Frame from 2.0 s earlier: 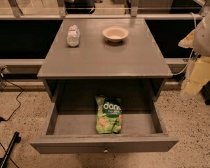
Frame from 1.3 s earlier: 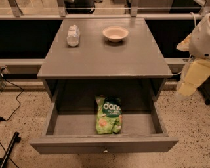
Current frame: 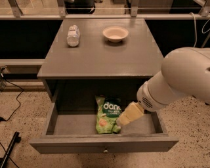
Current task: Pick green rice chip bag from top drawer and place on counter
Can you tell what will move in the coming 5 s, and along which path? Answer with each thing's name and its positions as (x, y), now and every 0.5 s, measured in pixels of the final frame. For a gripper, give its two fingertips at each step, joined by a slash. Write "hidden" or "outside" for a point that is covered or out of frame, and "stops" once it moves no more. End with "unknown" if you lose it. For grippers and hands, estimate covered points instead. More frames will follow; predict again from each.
green rice chip bag: (109, 115) (109, 115) (109, 115) (109, 115) (109, 115) (109, 115) (109, 115) (107, 115) (107, 115) (110, 113) (116, 109)
robot gripper: (118, 123)/(141, 94) (114, 121)/(135, 94) (109, 121)/(130, 97) (103, 120)/(126, 99) (99, 120)/(121, 101) (95, 122)/(118, 104) (92, 126)/(116, 108) (93, 127)/(114, 111) (96, 126)/(111, 114) (102, 122)/(110, 115) (110, 117)/(117, 111)

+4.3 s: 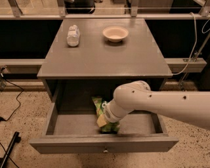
green rice chip bag: (108, 115) (114, 111) (121, 106) (130, 101) (143, 93) (153, 87) (164, 85) (167, 85) (167, 82) (167, 77) (172, 69)
robot gripper: (99, 124)/(108, 116) (107, 119)/(115, 112) (115, 114)/(121, 108) (125, 107)/(130, 102) (139, 96)/(144, 92) (149, 88)/(154, 84) (159, 84)/(164, 81) (162, 84)/(166, 80) (161, 81)/(166, 77) (162, 74)/(167, 71) (167, 66)/(172, 63)

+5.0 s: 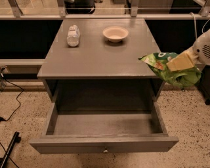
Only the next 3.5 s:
green rice chip bag: (172, 69) (154, 64) (137, 59) (124, 55) (124, 54) (125, 62) (125, 64) (125, 64)
robot gripper: (167, 66)/(172, 63) (150, 61)/(155, 59) (134, 57)/(138, 54) (121, 53)/(125, 51) (120, 52)/(125, 50) (119, 54)/(128, 47) (113, 61)/(136, 40) (122, 63)/(148, 38)

